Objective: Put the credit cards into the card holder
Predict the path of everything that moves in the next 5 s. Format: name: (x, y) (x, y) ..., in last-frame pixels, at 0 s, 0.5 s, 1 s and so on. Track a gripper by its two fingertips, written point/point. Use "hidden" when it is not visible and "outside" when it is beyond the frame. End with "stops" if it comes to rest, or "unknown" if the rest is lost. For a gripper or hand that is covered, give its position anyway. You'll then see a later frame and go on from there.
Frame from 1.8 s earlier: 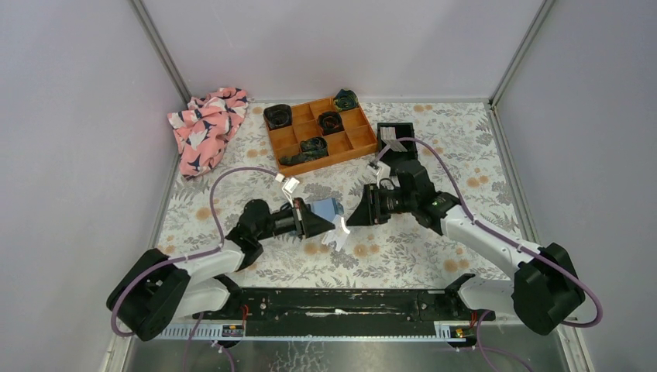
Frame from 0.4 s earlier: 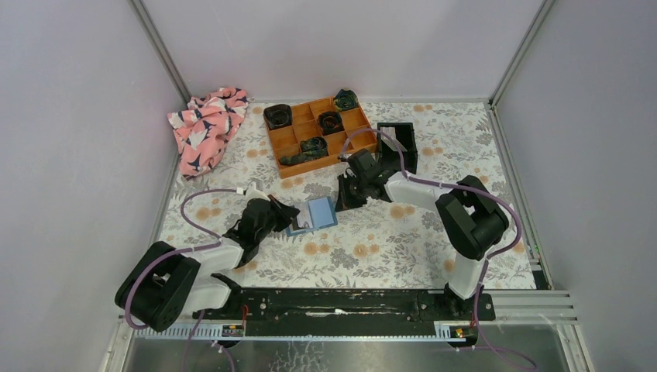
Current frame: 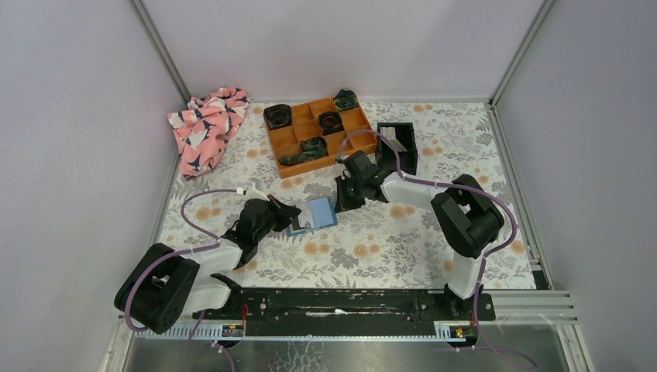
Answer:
robot's left gripper: (299, 208)/(299, 208) (300, 209)/(300, 209) (300, 209)/(300, 209) (299, 208)/(299, 208) (299, 208)/(299, 208) (302, 209)/(302, 209) (305, 211)/(305, 211) (310, 211)/(310, 211) stops

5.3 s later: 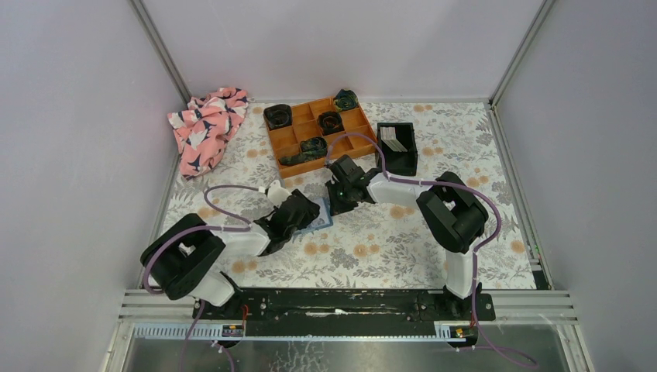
robot's left gripper: (309, 213)/(318, 206) (305, 212)/(320, 203) (297, 206)/(315, 196) (273, 227)/(291, 212) (268, 230)/(283, 212) (279, 217)/(294, 200) (284, 215)/(299, 199) (285, 217)/(300, 201) (288, 217)/(302, 201) (298, 207)/(312, 192) (307, 206)/(321, 191)

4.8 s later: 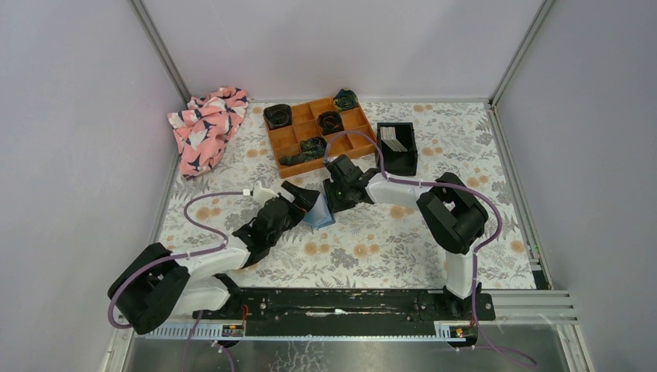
robot's left gripper: (303, 207)/(317, 192) (312, 206)/(326, 191) (317, 204)/(329, 188) (317, 204)/(321, 196) (318, 206)/(318, 206) (320, 213)/(320, 213) stops
robot's right gripper: (330, 211)/(336, 209) (329, 210)/(336, 208) (331, 210)/(338, 208) (332, 210)/(339, 208) (333, 209)/(340, 207) (336, 209)/(343, 208) (337, 209)/(344, 207) (334, 208)/(341, 206) (334, 204)/(341, 202) (335, 200)/(342, 197) (331, 193)/(338, 191)

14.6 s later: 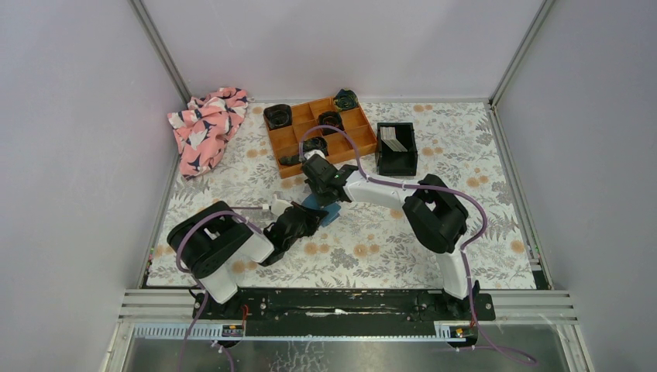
blue card holder: (321, 208) (321, 208) (320, 208) (318, 210) (315, 211) (312, 214) (308, 216) (309, 216) (312, 215) stops
robot's left gripper: (325, 211)/(325, 211) (326, 210)/(326, 210) (326, 211)/(326, 211) (325, 211)/(325, 211) (322, 212)/(322, 211) (304, 221)/(309, 211) (296, 221)/(304, 211) (288, 215)/(296, 204) (285, 223)/(294, 214) (296, 218)/(305, 211) (300, 218)/(308, 212)
robot's right gripper: (323, 201)/(323, 201) (322, 201)/(322, 201) (321, 202)/(321, 202) (316, 204)/(316, 204) (315, 203)/(315, 203) (310, 205)/(310, 205) (308, 206)/(310, 206) (309, 209)/(313, 207) (317, 205)/(322, 202) (310, 190)/(328, 181) (316, 191)/(341, 185)

